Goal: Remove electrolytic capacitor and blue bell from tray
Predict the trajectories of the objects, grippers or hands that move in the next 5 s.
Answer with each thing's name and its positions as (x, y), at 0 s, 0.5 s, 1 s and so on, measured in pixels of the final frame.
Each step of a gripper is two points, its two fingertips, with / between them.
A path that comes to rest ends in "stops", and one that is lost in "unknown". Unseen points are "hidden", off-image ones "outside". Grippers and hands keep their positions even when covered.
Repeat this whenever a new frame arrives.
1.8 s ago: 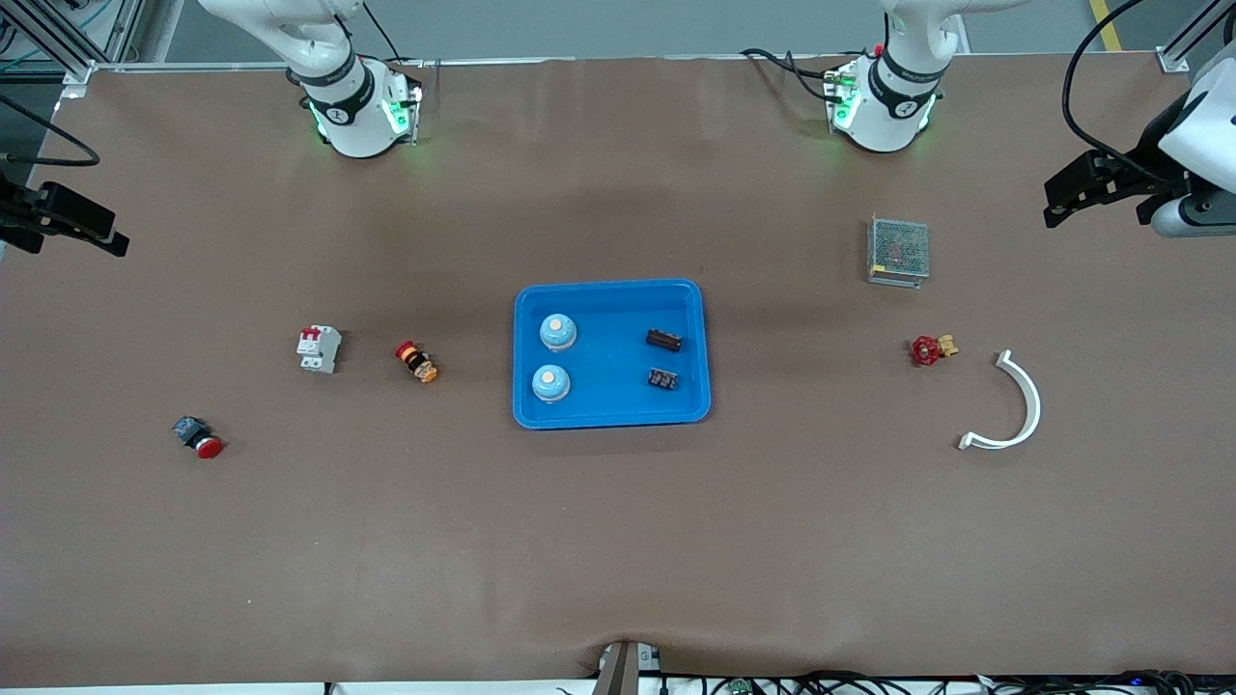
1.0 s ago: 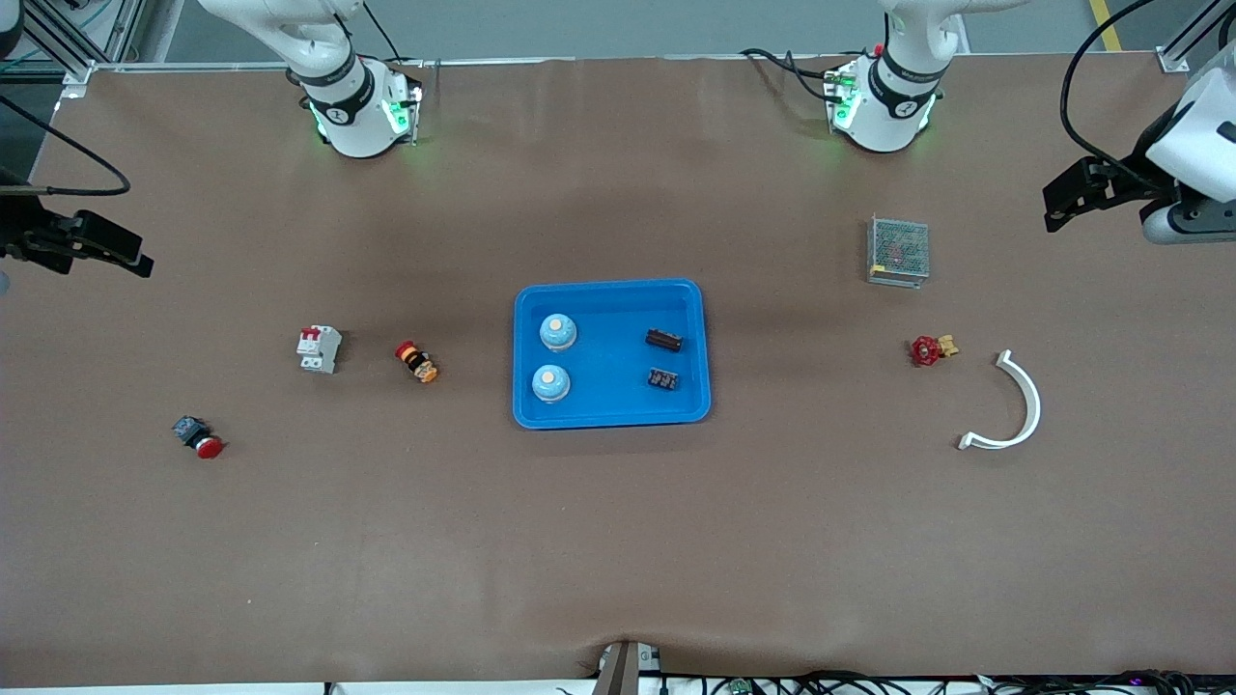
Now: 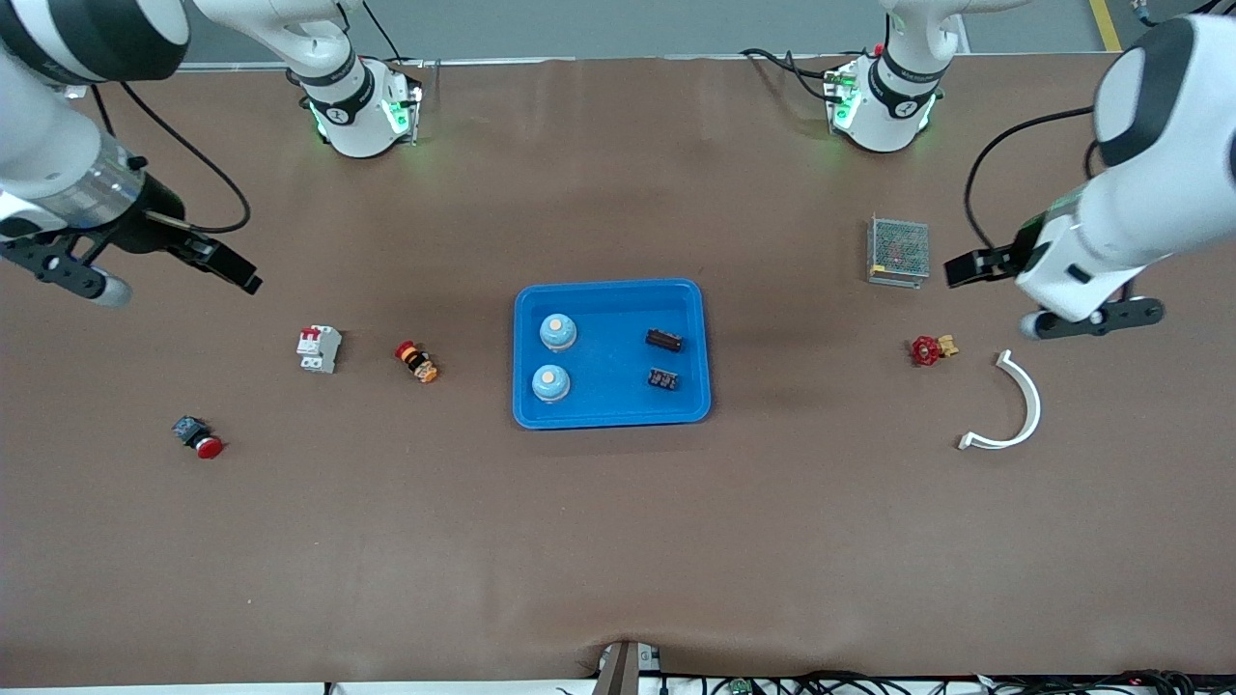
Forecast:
robot's left gripper: (951, 282)/(1020, 271) (849, 321)/(903, 302) (753, 343)/(793, 318) (700, 351)/(730, 319) (673, 356)/(694, 324) (666, 354)/(679, 323) (665, 350)/(673, 327) (664, 348)/(670, 333) (673, 361)/(680, 345) (738, 351)/(750, 337) (813, 351)/(827, 338)
robot's right gripper: (201, 261)/(256, 287) (234, 264)/(280, 297) (319, 278)/(352, 325) (408, 311)/(423, 364) (480, 340)/(487, 393) (523, 361)/(528, 410) (537, 361)/(542, 409) (547, 359)/(554, 405) (557, 366)/(563, 401) (567, 366)/(574, 397) (555, 355)/(570, 385)

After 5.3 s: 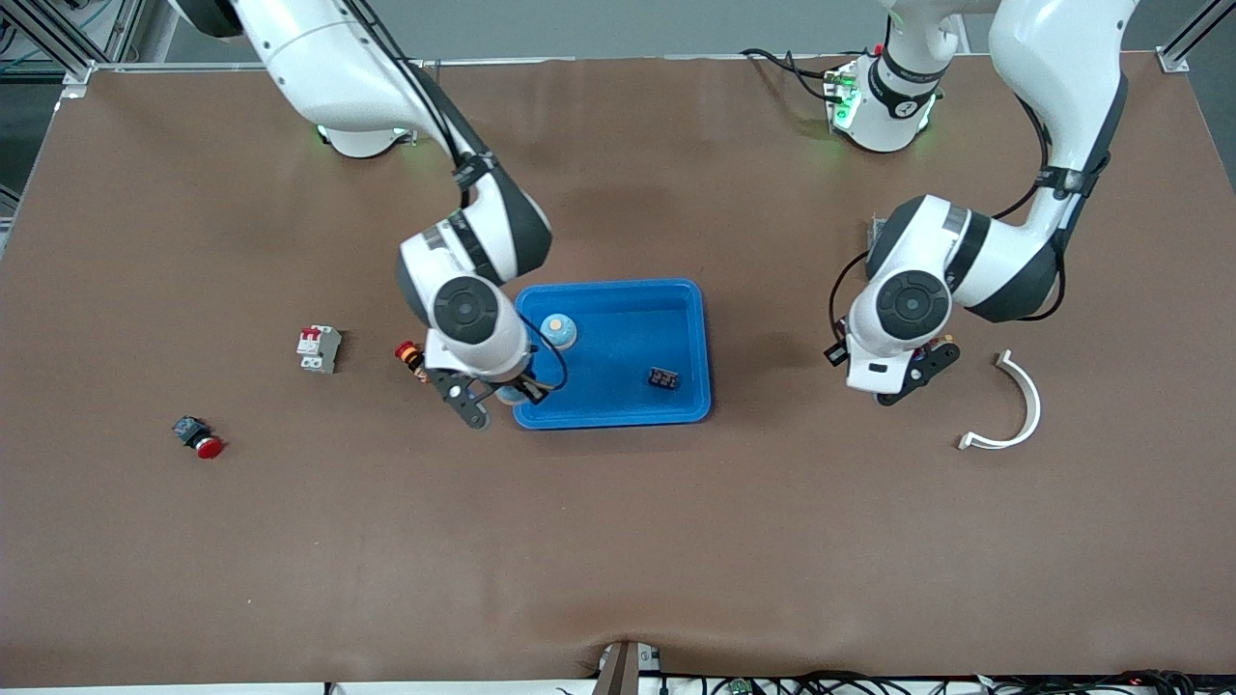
blue bell: (510, 388) (446, 400) (413, 394) (381, 389) (361, 390) stops
robot's left gripper: (847, 345)/(863, 333) (890, 336)/(906, 326) (887, 328)/(901, 319) (894, 328)/(910, 317) (885, 347)/(926, 320) (853, 369)/(891, 334) (773, 380)/(802, 337) (692, 380)/(717, 337) (659, 382)/(676, 347) (649, 391)/(662, 361) (653, 388)/(660, 372)
robot's right gripper: (510, 364)/(534, 390) (439, 379)/(469, 401) (404, 374)/(434, 391) (370, 371)/(399, 384) (353, 373)/(383, 384) (343, 379)/(372, 389) (349, 383)/(377, 394) (349, 383)/(377, 394) (354, 369)/(393, 391) (425, 328)/(466, 354) (501, 312)/(552, 321)

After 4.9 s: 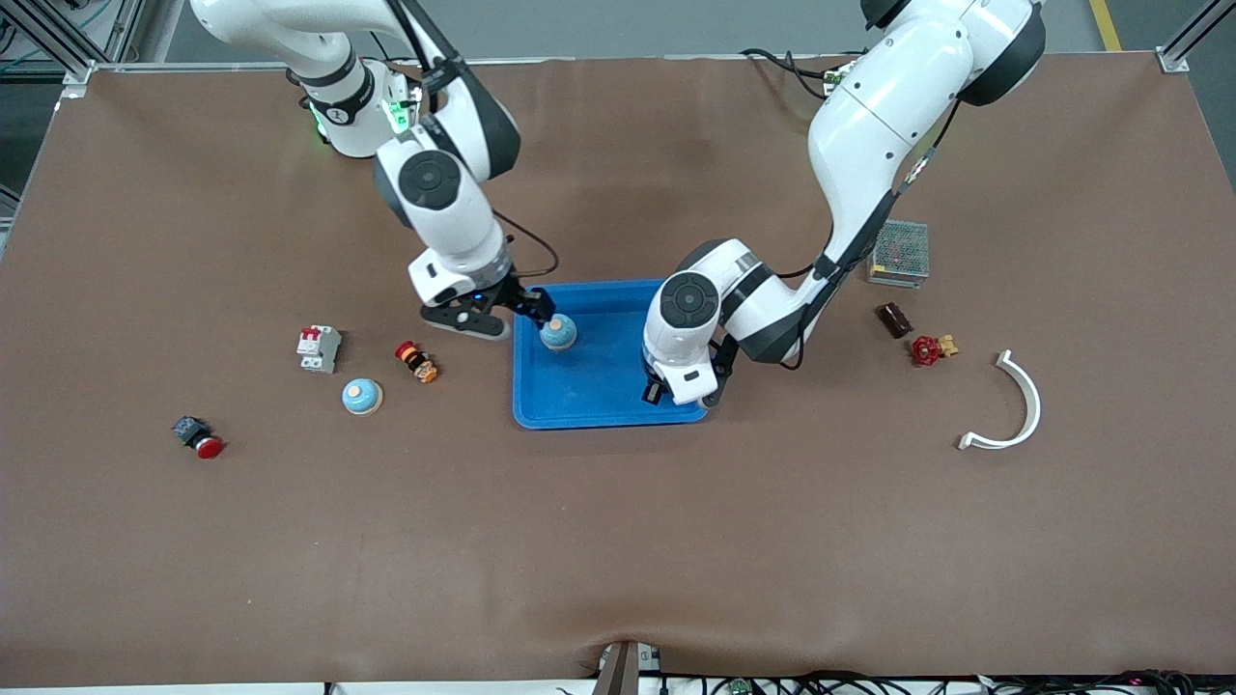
blue bell: (558, 332) hidden hidden hidden hidden hidden hidden (525, 363) (413, 393) (316, 408) (265, 403)
robot's left gripper: (653, 389)/(660, 371) (653, 393)/(660, 376) (700, 392)/(708, 375) (787, 390)/(797, 374) (867, 386)/(880, 372) (920, 395)/(934, 382) (929, 408)/(943, 395) (927, 418)/(948, 397) (947, 443)/(986, 408) (999, 443)/(1055, 414) (1015, 415)/(1080, 392)
robot's right gripper: (493, 313)/(543, 323) (523, 324)/(574, 328) (532, 333)/(582, 336) (532, 335)/(581, 339) (536, 334)/(584, 339) (542, 335)/(577, 339) (546, 341)/(580, 346) (513, 360)/(552, 365) (393, 397)/(434, 399) (287, 414)/(328, 412) (242, 412)/(280, 406)

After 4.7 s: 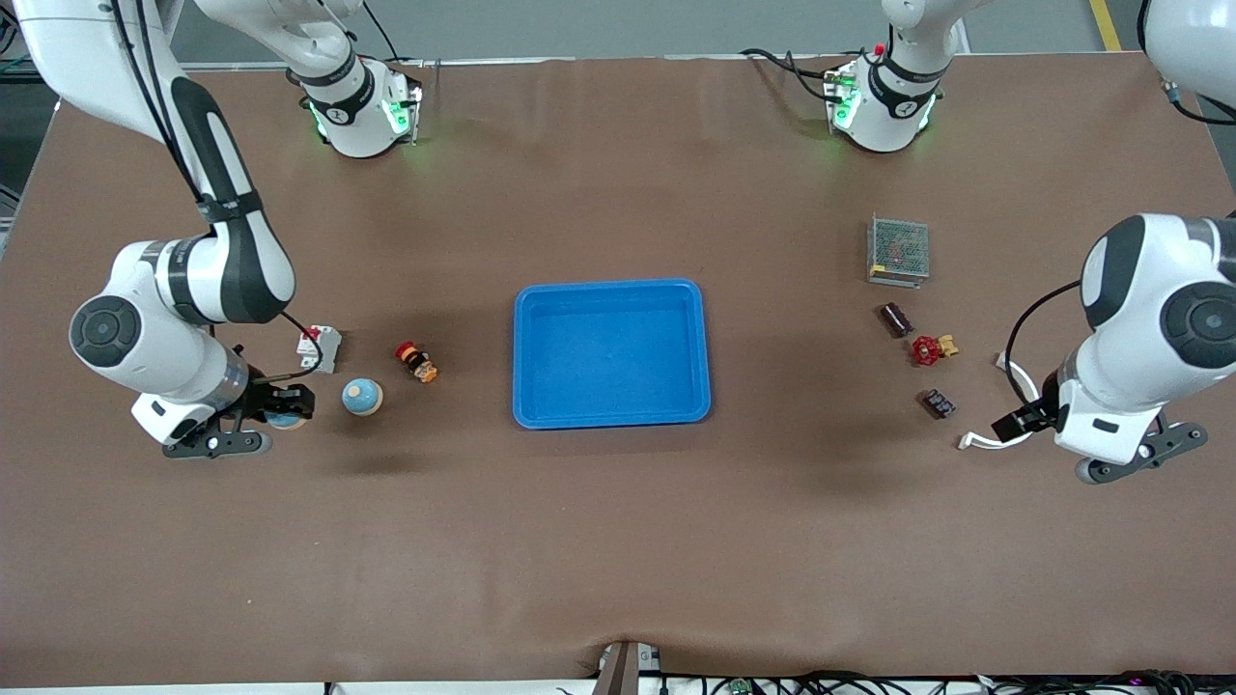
blue bell: (284, 409) (250, 398) (241, 392) (253, 390) stops
robot's left gripper: (1010, 432)/(1070, 406) (1023, 399)/(1092, 378) (1026, 345)/(1097, 326) (1073, 288)/(1156, 277) (1072, 257)/(1153, 247) (1064, 256)/(1145, 247) stops
robot's right gripper: (265, 417)/(304, 414) (227, 405)/(265, 399) (221, 399)/(258, 393) (236, 398)/(271, 392) (240, 397)/(277, 391) (218, 391)/(268, 381) (147, 394)/(204, 383) (78, 378)/(143, 372) (32, 289)/(110, 288) (29, 259)/(109, 260) (36, 265)/(115, 266)

